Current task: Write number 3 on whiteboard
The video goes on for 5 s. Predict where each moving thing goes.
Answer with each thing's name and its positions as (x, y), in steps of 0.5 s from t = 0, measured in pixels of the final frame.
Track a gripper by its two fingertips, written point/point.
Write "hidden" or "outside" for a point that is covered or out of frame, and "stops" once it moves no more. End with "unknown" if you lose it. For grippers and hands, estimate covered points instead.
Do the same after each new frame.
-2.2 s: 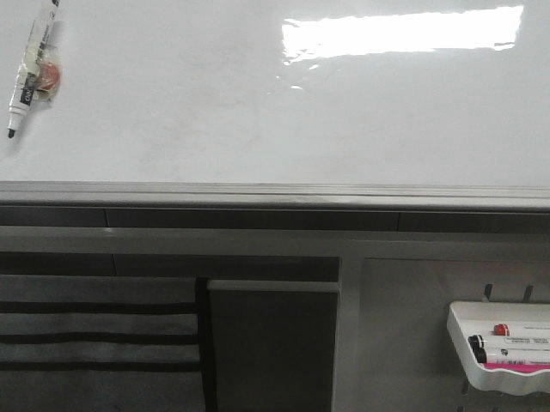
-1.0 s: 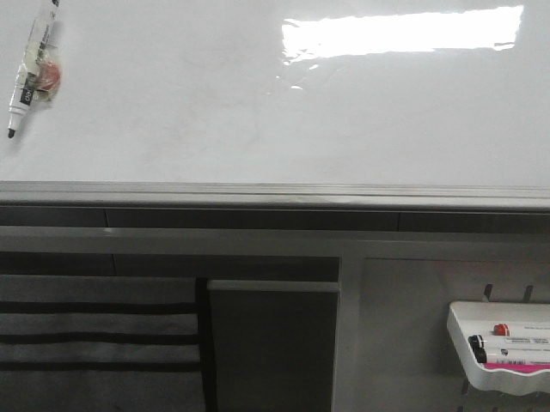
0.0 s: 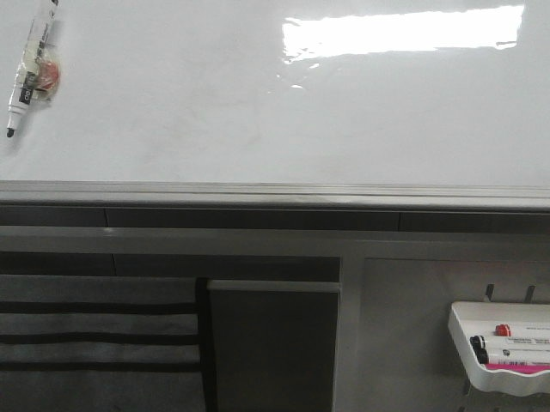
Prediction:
black whiteboard marker with taped red magnet: (34, 65) (34, 65) (34, 65) (35, 65) (35, 65) (36, 64) (33, 52) (28, 36) (85, 45) (142, 57) (142, 57)
left gripper: outside outside outside outside outside (65, 115)/(57, 72) (45, 106)/(35, 67) (19, 95)/(7, 60) (59, 118)/(45, 58) (105, 144)/(88, 58) (105, 144)/(88, 58)
right gripper: outside outside outside outside outside outside outside outside outside (299, 19)/(324, 22) (205, 21)/(227, 24)

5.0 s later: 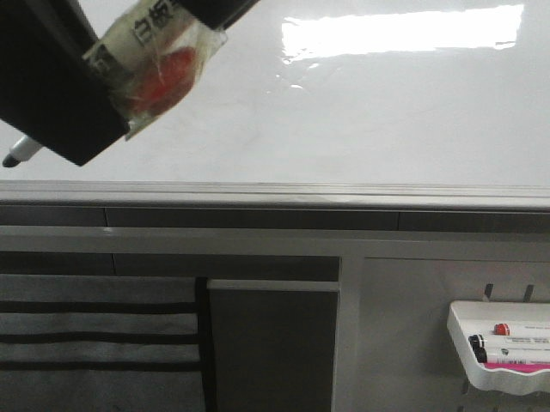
black whiteboard marker with taped red magnet: (142, 57) (142, 57) (228, 17) (503, 27) (473, 29) (347, 9) (311, 39) (296, 73) (285, 86) (283, 73) (315, 24)
left gripper: (105, 144)/(88, 58) (105, 144)/(88, 58) (89, 21)/(77, 0) outside outside outside outside outside outside outside (95, 78)/(100, 37)
right gripper: (205, 21)/(227, 24) (206, 21)/(229, 22) outside outside (517, 10)/(541, 17) outside (309, 31)/(331, 36) (304, 50)/(326, 56) (292, 62)/(315, 68) (282, 60)/(306, 67) outside

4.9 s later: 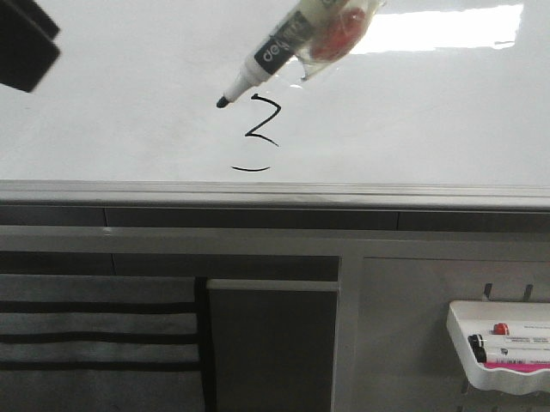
black whiteboard marker with taped red magnet: (315, 24) (313, 23) (313, 23) (242, 17) (171, 11) (38, 45) (34, 70) (32, 75) stops
left gripper: (45, 72)/(53, 33) (220, 92)/(216, 48) (283, 95)/(275, 51) (222, 76)/(213, 35) (162, 57)/(152, 19) (39, 96)/(23, 60) (38, 120)/(42, 83) outside outside outside outside

